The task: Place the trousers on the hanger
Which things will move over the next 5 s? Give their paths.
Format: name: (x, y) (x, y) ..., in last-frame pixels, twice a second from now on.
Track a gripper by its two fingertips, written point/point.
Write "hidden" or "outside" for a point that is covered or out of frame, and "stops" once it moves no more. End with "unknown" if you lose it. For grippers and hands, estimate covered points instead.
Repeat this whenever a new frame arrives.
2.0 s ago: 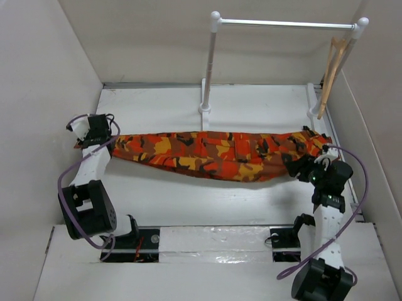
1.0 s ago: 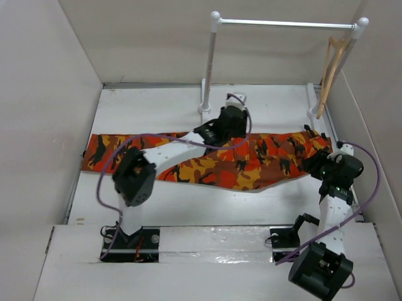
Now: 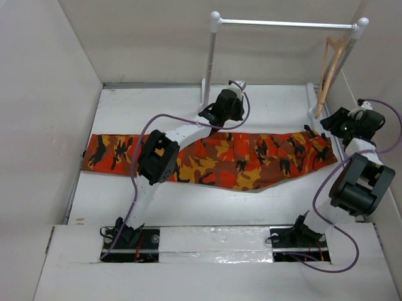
robot's left gripper: (243, 111)/(244, 112) (246, 115)/(248, 116) (246, 115)/(248, 117) (233, 120)/(236, 122) (223, 128)/(228, 135) (234, 138)/(239, 147) (237, 142)/(238, 144) (237, 143)/(237, 144) (237, 142)/(238, 144) (238, 139)/(238, 141) (238, 138)/(239, 140)
robot's right gripper: (321, 120)/(327, 124) (308, 128)/(317, 131) (313, 130)/(319, 132) (315, 132)/(315, 132) (314, 129)/(314, 129) (316, 124)/(316, 124) (309, 126)/(313, 128) (309, 123)/(318, 126) (310, 131)/(312, 131) (314, 129)/(315, 129) (305, 132)/(312, 134)

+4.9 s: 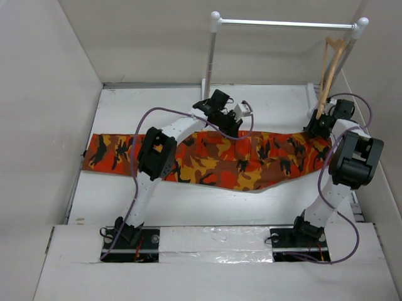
orange camouflage trousers: (215, 158) (215, 158) (216, 157) (215, 152) (213, 146) (212, 142) (212, 142) (211, 142) (216, 145) (216, 145) (214, 139)
robot's left gripper: (238, 138)/(239, 140) (238, 138)/(239, 139) (236, 134)/(237, 135) (233, 126)/(234, 128) (229, 111)/(231, 113) (227, 114)/(235, 122) (247, 122)/(249, 123) (249, 122)/(250, 123) (249, 125)/(250, 126) (238, 136)/(240, 137) (219, 154)/(221, 154)
robot's right gripper: (305, 130)/(313, 132) (309, 133)/(309, 133) (330, 128)/(330, 128) (334, 126)/(334, 126) (333, 126)/(333, 126) (339, 120)/(344, 124) (315, 151)/(323, 160) (312, 148)/(312, 148) (318, 136)/(319, 136) (302, 140)/(302, 140) (291, 104)/(292, 104)

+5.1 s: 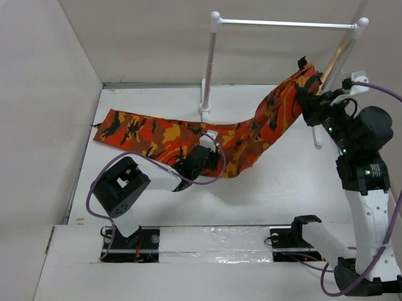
orange camouflage trousers: (214, 136) (246, 148) (235, 157) (212, 154) (201, 154) (197, 154) (193, 154) (193, 154) (189, 155) (190, 167) (190, 167)
robot's left gripper: (220, 155)/(221, 156) (259, 184)/(260, 186) (227, 157)/(232, 159) (167, 141)/(171, 141) (144, 141)/(149, 139) (154, 140)/(164, 133) (135, 135)/(143, 125) (137, 135)/(139, 131) (134, 116)/(136, 114) (128, 166)/(130, 163) (127, 135)/(128, 133)
robot's right gripper: (301, 94)/(301, 94) (314, 85)/(314, 84) (260, 93)/(260, 93) (192, 90)/(192, 90) (153, 142)/(160, 134) (198, 150)/(198, 150) (201, 166)/(206, 159) (206, 170)/(212, 162) (214, 167)/(219, 160) (228, 161)/(228, 161) (237, 164)/(237, 164)

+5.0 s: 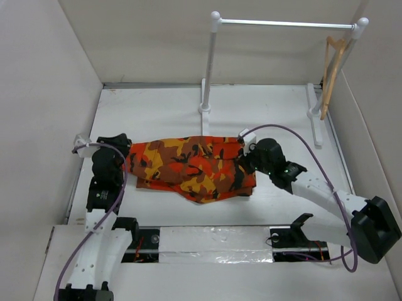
wooden hanger: (331, 69) (331, 69) (331, 69) (331, 69) (331, 69) (332, 68) (329, 66) (327, 69) (320, 68) (312, 70) (285, 103)
robot's left gripper: (123, 138)/(125, 135) (181, 157)/(183, 156) (169, 162)/(170, 161) (188, 156)/(190, 156) (205, 165)/(209, 166) (205, 165)/(210, 167) (207, 162)/(211, 163) (208, 158)/(214, 160) (212, 152)/(220, 154) (223, 136)/(233, 138) (247, 99)/(263, 103)
robot's right gripper: (236, 162)/(236, 162) (244, 183)/(244, 183) (254, 151)/(254, 151) (333, 77)/(353, 80) (331, 85)/(346, 86) (329, 89)/(331, 89) (326, 88)/(327, 88) (330, 84)/(332, 84) (323, 83)/(325, 83) (317, 87)/(319, 87) (295, 111)/(296, 111)

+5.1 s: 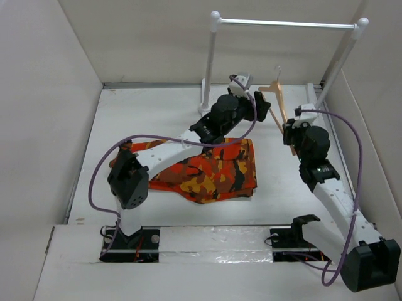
orange camouflage trousers: (190, 167) (190, 167) (190, 167) (190, 167) (190, 167) (190, 167) (190, 167) (191, 167) (206, 166) (220, 165) (226, 163)
wooden hanger: (278, 112) (270, 123) (263, 129) (259, 138) (256, 149) (254, 159) (252, 161) (250, 163) (234, 164) (218, 166) (214, 162)
robot's left gripper: (254, 100)/(270, 105) (255, 117)/(271, 122) (254, 114)/(269, 117) (257, 117)/(263, 118) (244, 129)/(247, 129) (244, 146)/(246, 146) (239, 151)/(241, 150) (239, 149)/(242, 149) (230, 148)/(233, 147) (207, 152)/(210, 152) (209, 150)/(213, 150)
robot's right gripper: (285, 123)/(287, 123) (271, 137)/(273, 137) (265, 147)/(266, 147) (260, 154)/(266, 153) (265, 160)/(265, 160) (261, 154)/(261, 154) (249, 161)/(254, 159) (245, 162)/(251, 160) (265, 155)/(265, 155) (285, 155)/(285, 155) (284, 157)/(284, 157)

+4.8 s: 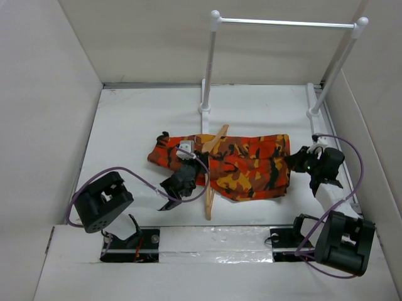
orange camouflage trousers: (226, 164) (226, 163) (226, 161) (225, 159) (223, 159) (221, 159) (228, 156) (238, 147) (271, 115) (286, 95) (295, 95)
wooden hanger: (211, 166) (217, 157) (222, 148) (224, 143) (222, 144) (221, 145) (227, 145) (242, 131) (269, 95) (291, 72) (304, 69)
robot's left gripper: (204, 151)/(207, 151) (214, 147)/(217, 148) (218, 138)/(222, 138) (225, 119)/(228, 120) (224, 119)/(228, 120) (221, 120)/(225, 120) (224, 109)/(226, 109) (205, 108)/(218, 111) (201, 119)/(214, 121) (198, 133)/(212, 135) (200, 146)/(213, 147)
robot's right gripper: (285, 157)/(285, 157) (281, 158)/(281, 158) (268, 137)/(269, 137) (220, 150)/(232, 141) (207, 151)/(215, 146) (204, 153)/(210, 149) (215, 153)/(218, 151) (227, 139)/(230, 137) (267, 83)/(270, 83) (280, 70)/(281, 71) (296, 64)/(296, 65)

